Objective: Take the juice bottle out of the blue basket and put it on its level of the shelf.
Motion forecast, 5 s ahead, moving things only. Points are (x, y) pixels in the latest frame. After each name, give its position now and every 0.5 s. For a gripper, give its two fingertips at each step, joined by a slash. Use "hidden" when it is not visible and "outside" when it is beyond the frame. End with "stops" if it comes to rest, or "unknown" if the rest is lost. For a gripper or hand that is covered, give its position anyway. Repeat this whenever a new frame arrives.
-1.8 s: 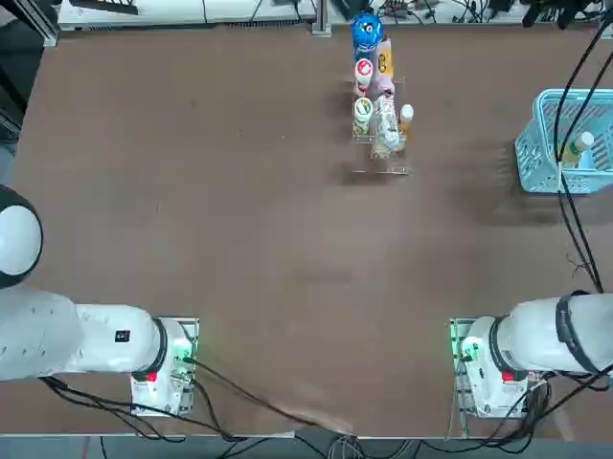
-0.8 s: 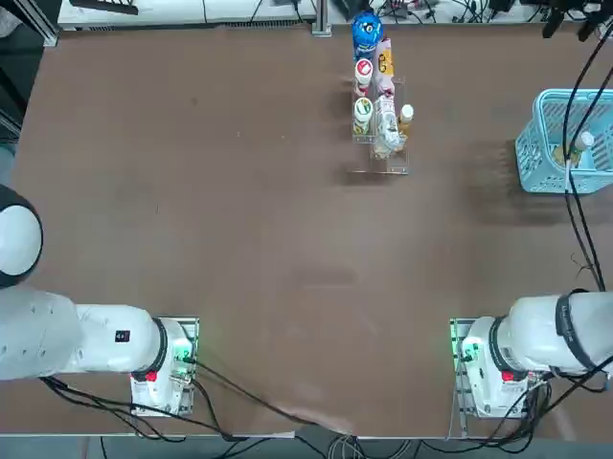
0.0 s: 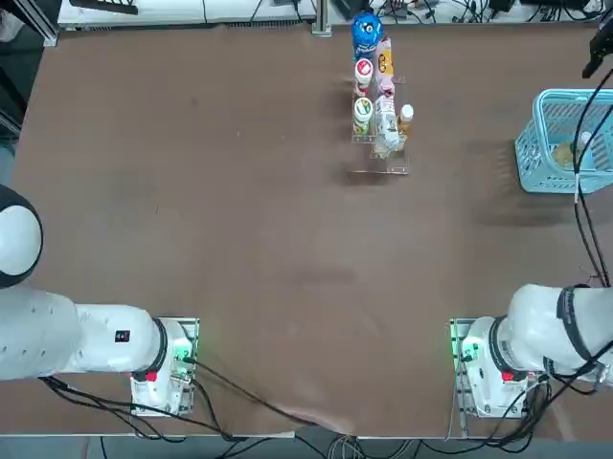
right gripper: (586, 77)/(611, 81) (585, 96)/(611, 102) (584, 116)/(611, 122) (577, 128)/(605, 133) (571, 134)/(600, 140) (568, 140)/(596, 145) (567, 140)/(595, 146) (566, 142)/(593, 148) (564, 145)/(591, 151) (564, 148)/(591, 154) (567, 152)/(593, 158)

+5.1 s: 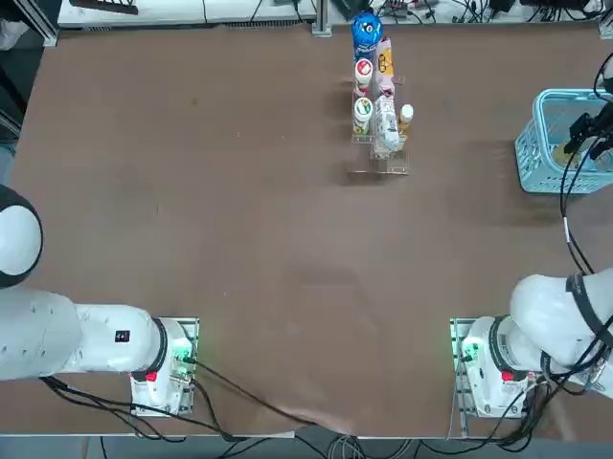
yellow juice bottle with white cap: (573, 151) (573, 151) (573, 151) (572, 151) (572, 150) (574, 146) (587, 121) (567, 98) (536, 79) (504, 59) (471, 62)
right gripper: (567, 152)/(593, 158) (566, 151)/(592, 157) (566, 151)/(591, 157) (568, 153)/(588, 157) (569, 152)/(587, 155) (575, 144)/(594, 148) (596, 110)/(609, 115) (577, 86)/(588, 88) (543, 69)/(555, 65) (509, 51)/(522, 43) (475, 56)/(485, 46)

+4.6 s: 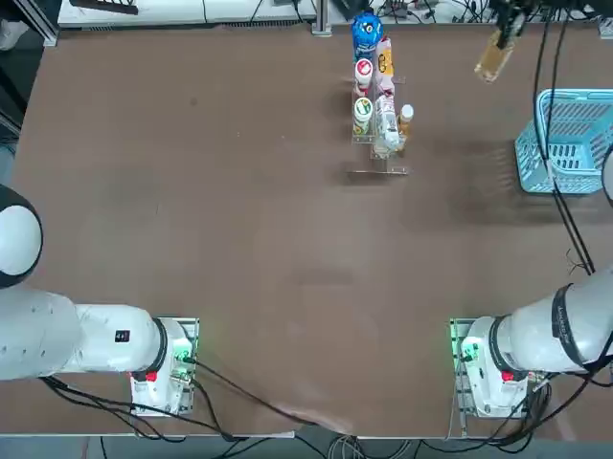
yellow juice bottle with white cap: (496, 54) (463, 64) (429, 74) (414, 80) (408, 83) (403, 87) stops
right gripper: (500, 47)/(513, 37) (466, 59)/(476, 49) (433, 72)/(438, 60) (419, 78)/(422, 67) (412, 82)/(415, 71) (409, 86)/(410, 74) stops

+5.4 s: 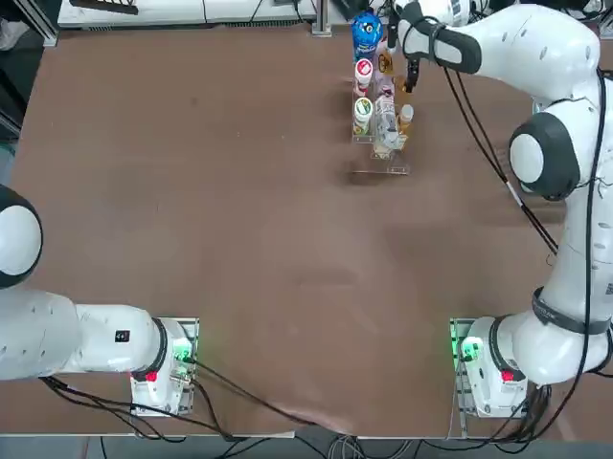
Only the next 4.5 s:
right gripper: (408, 92)/(407, 77) (408, 91)/(404, 68) (421, 77)/(418, 51) (457, 35)/(462, 13) outside outside outside (530, 33)/(564, 33) (536, 36)/(572, 36) (545, 37)/(582, 38)

